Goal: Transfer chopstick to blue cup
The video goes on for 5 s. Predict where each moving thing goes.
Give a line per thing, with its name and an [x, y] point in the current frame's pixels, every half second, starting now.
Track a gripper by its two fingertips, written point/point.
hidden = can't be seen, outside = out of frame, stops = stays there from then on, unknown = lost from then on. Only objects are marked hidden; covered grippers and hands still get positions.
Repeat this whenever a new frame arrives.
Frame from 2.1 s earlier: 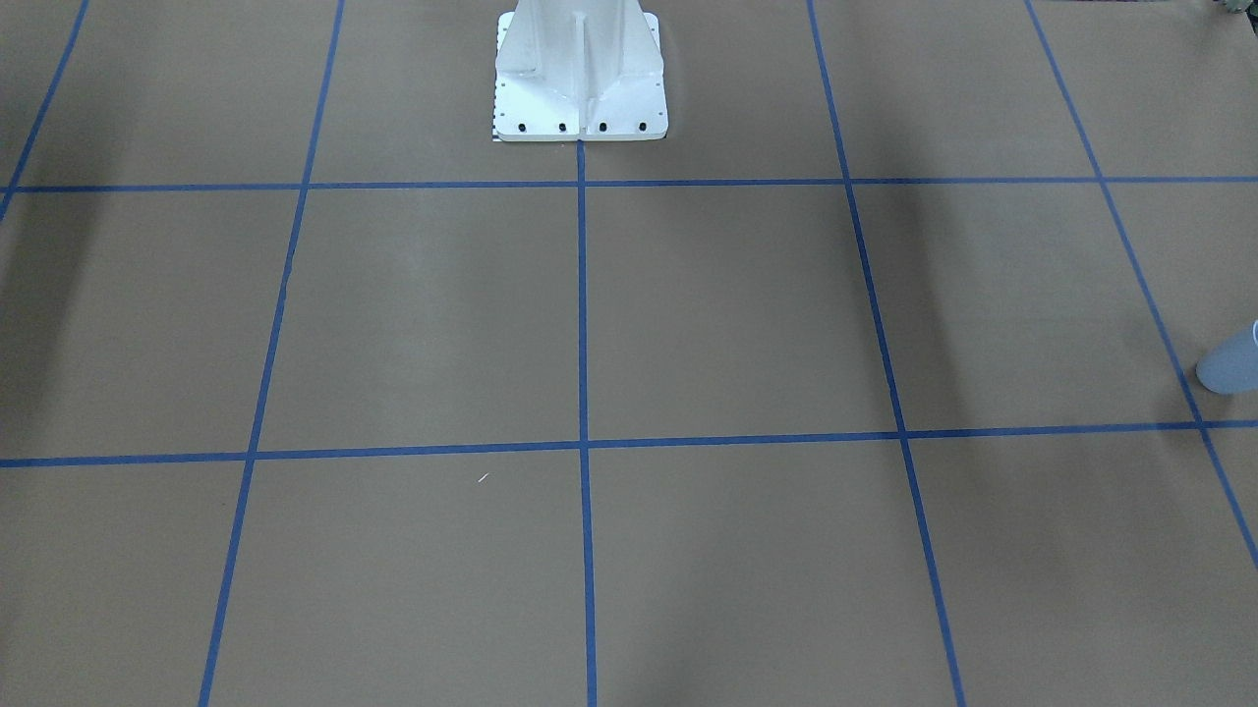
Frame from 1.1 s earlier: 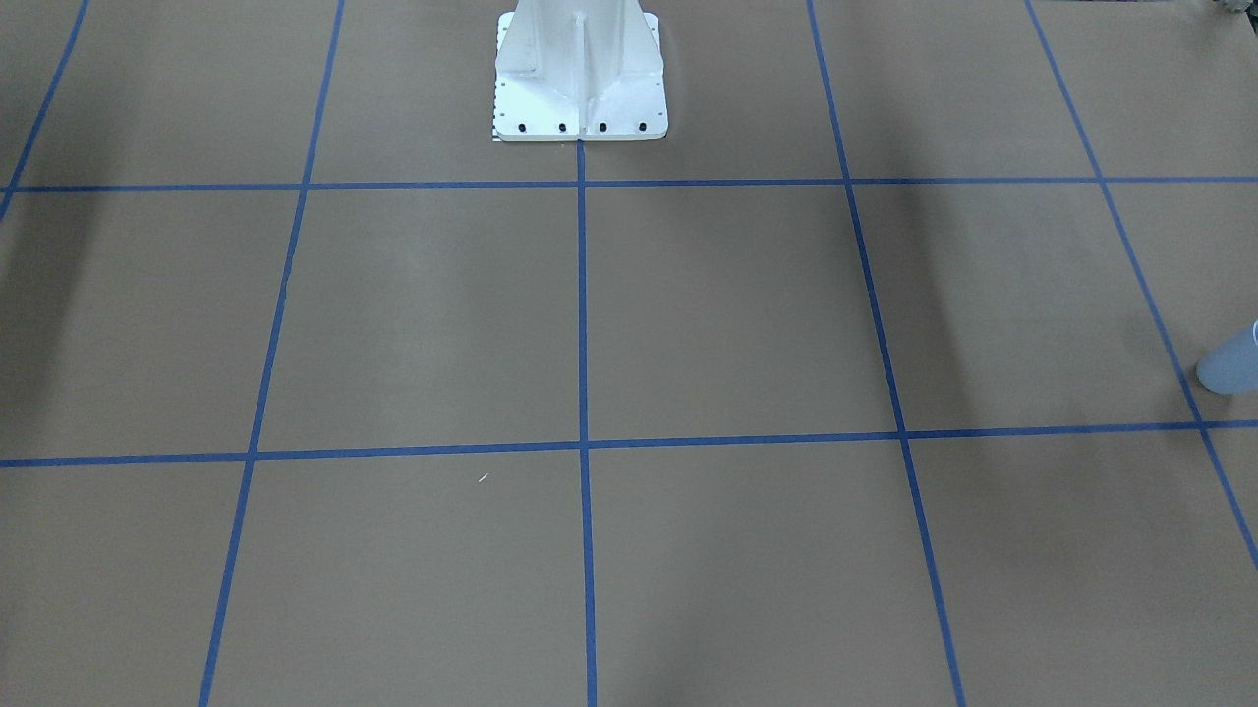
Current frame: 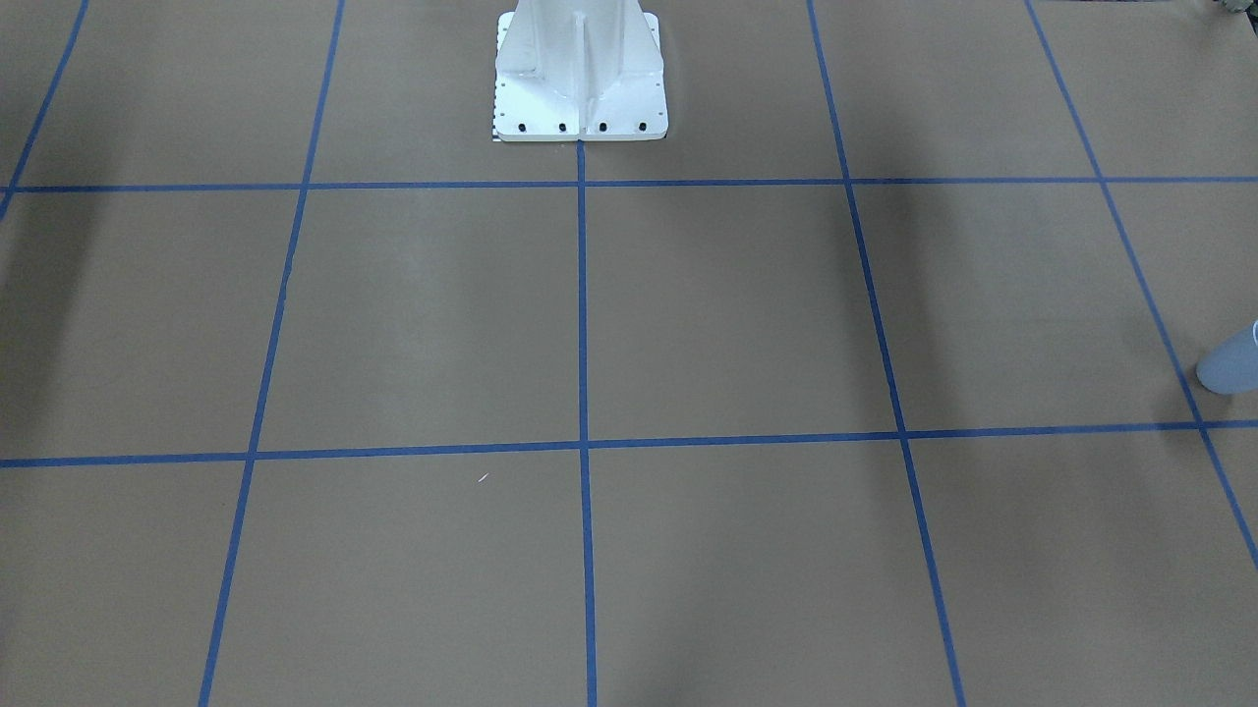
blue cup: [1234, 359] [1234, 359] [1234, 359] [1234, 359] [1234, 359] [1234, 359] [1234, 359] [1234, 359] [1233, 359] [1140, 366] [1009, 376]
robot's left gripper: outside outside outside outside outside outside outside outside outside outside [1130, 387]/[1127, 388]

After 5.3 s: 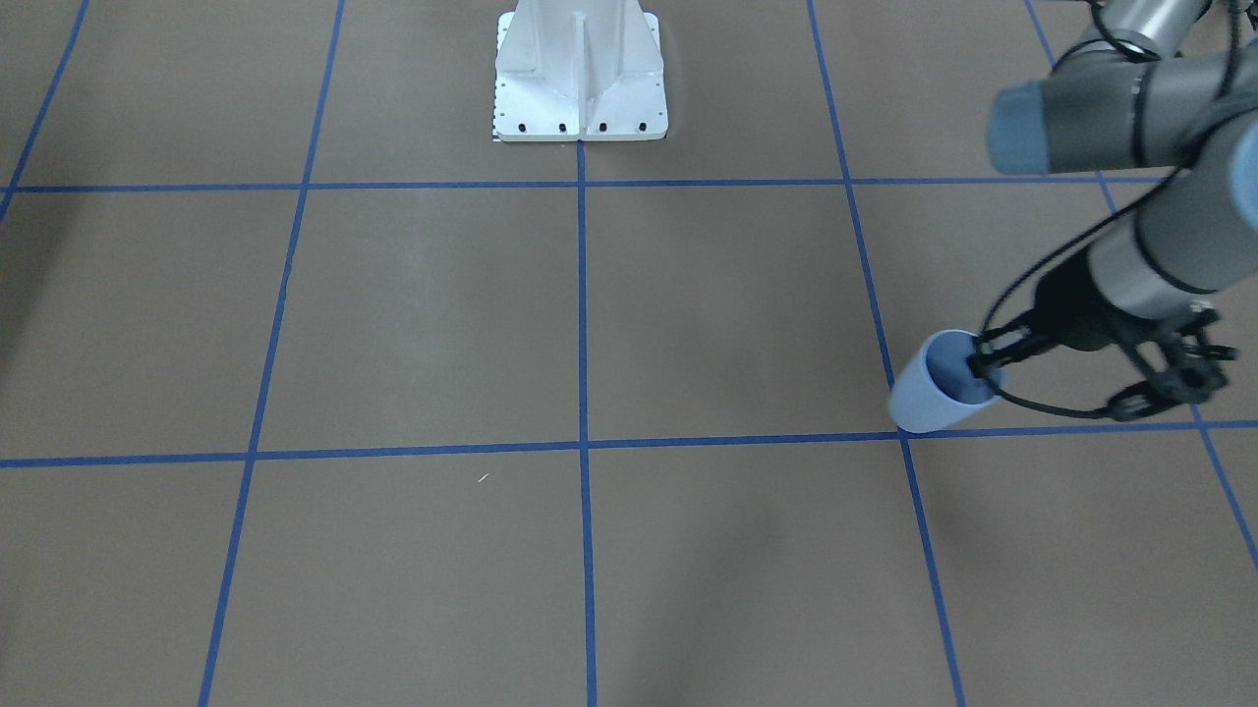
blue cup: [941, 381] [750, 335] [657, 344] [575, 359] stops
robot's left gripper: [968, 364]/[965, 365] [756, 310]/[753, 311] [646, 316]/[642, 318] [608, 341]/[605, 342] [644, 324]/[595, 337] [741, 302]/[667, 320] [768, 291]/[693, 308] [782, 278]/[708, 294] [784, 272]/[708, 286] [792, 269]/[717, 283] [797, 267]/[722, 281]

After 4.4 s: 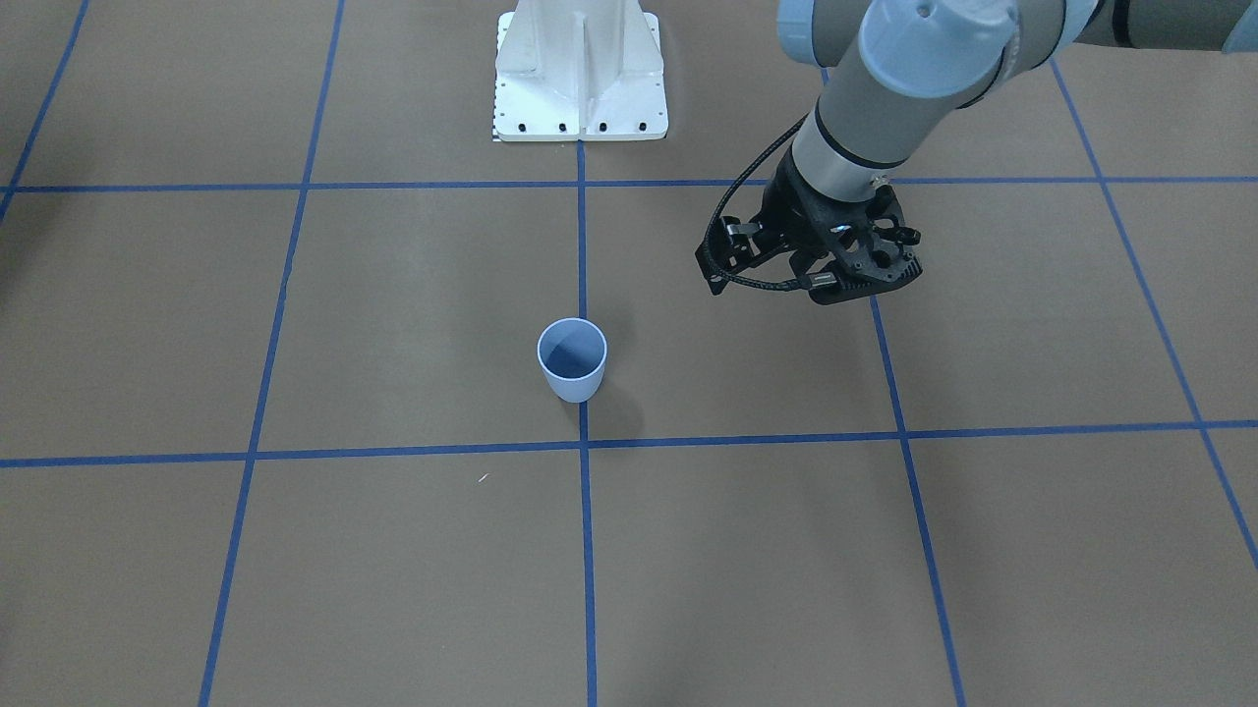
robot's left gripper: [790, 270]/[715, 284] [797, 267]/[722, 282] [797, 264]/[721, 278] [797, 263]/[721, 276] [796, 262]/[721, 275] [796, 260]/[721, 274] [795, 256]/[720, 269] [790, 249]/[714, 261] stops

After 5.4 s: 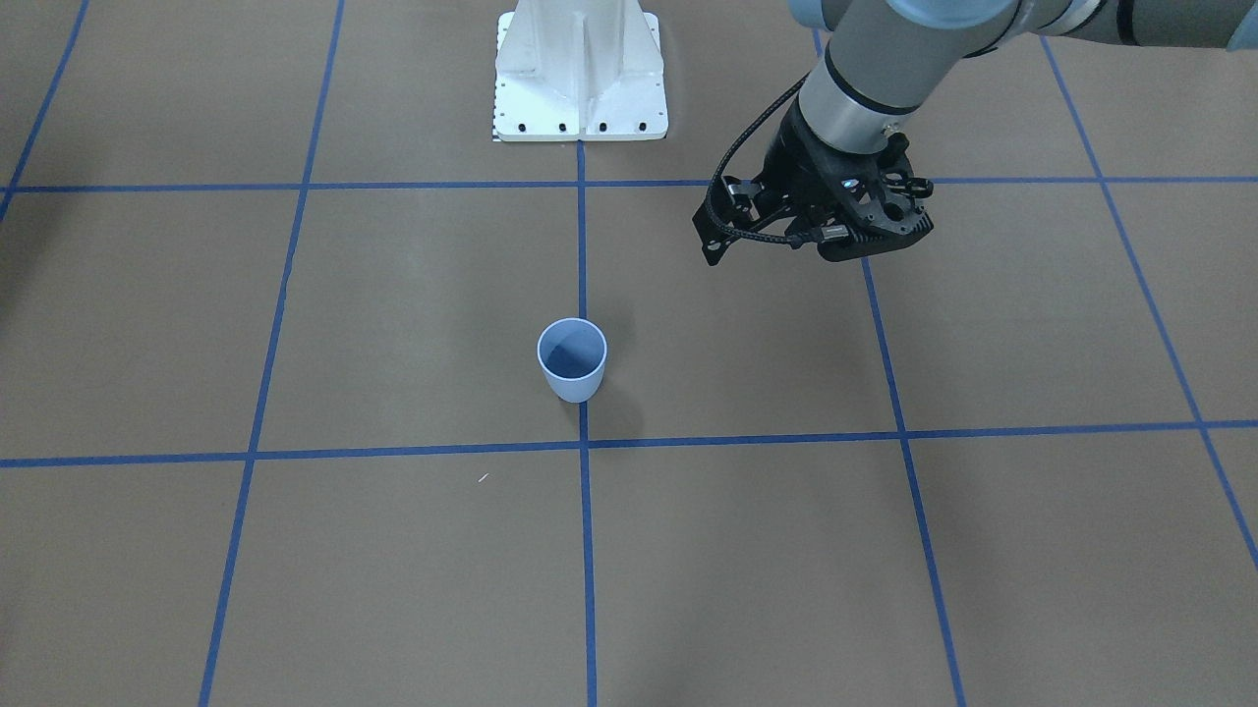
pink chopstick: hidden hidden hidden hidden hidden hidden hidden [463, 308] [498, 306] [533, 303] [566, 301]
robot's left gripper: [788, 242]/[713, 255] [793, 244]/[718, 258] [795, 244]/[720, 258] [808, 251]/[733, 266] [843, 262]/[768, 279] [986, 288]/[910, 299] [1133, 305]/[1051, 306] [1180, 311]/[1098, 310] [1184, 318]/[1103, 319] stops
robot's right gripper: outside outside outside outside outside [135, 340]/[126, 339] [359, 284]/[351, 282] [506, 217]/[499, 215] [565, 197]/[557, 196] [571, 216]/[563, 215] [567, 240]/[561, 239]

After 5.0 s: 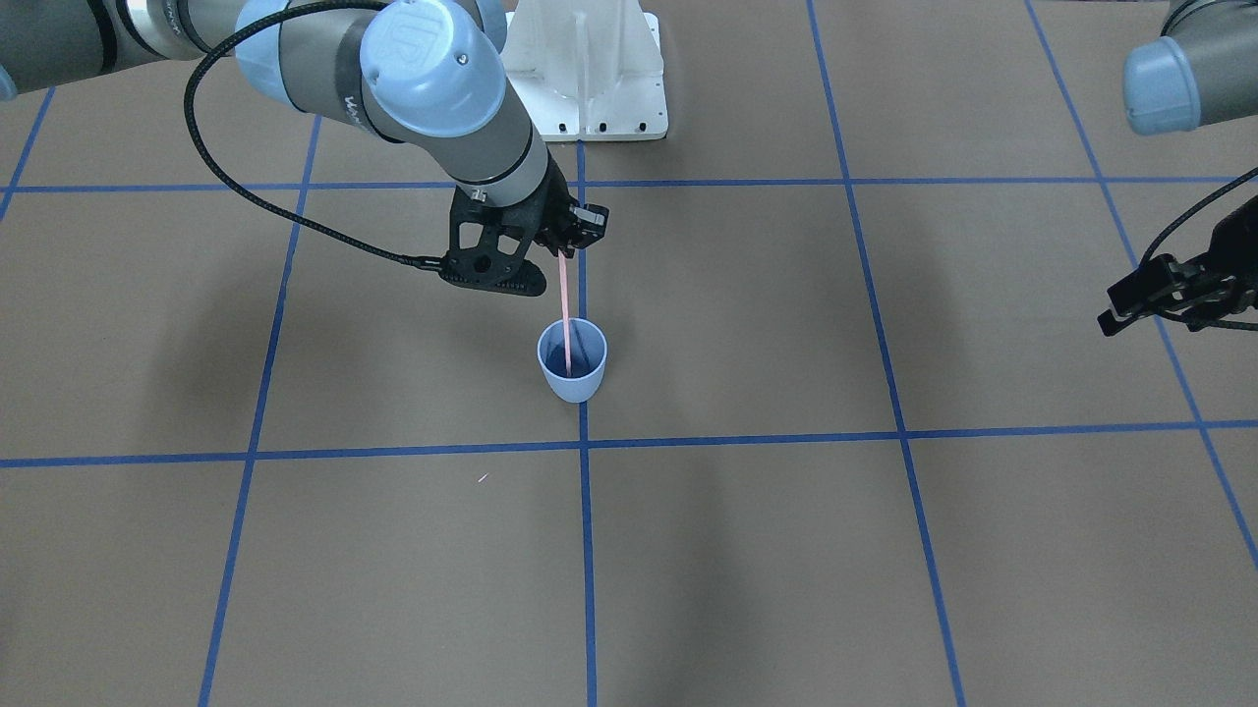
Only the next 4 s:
robot's left gripper: [1183, 325]/[1103, 327] [1182, 325]/[1102, 327] [1182, 324]/[1102, 326] [1186, 324]/[1105, 324] [1192, 310]/[1110, 307] outside/[1208, 272] outside outside outside
robot's right gripper: [567, 240]/[561, 239] [574, 247]/[557, 245] [598, 249]/[527, 240] [476, 282]/[394, 278] [119, 323]/[20, 326] outside outside outside outside

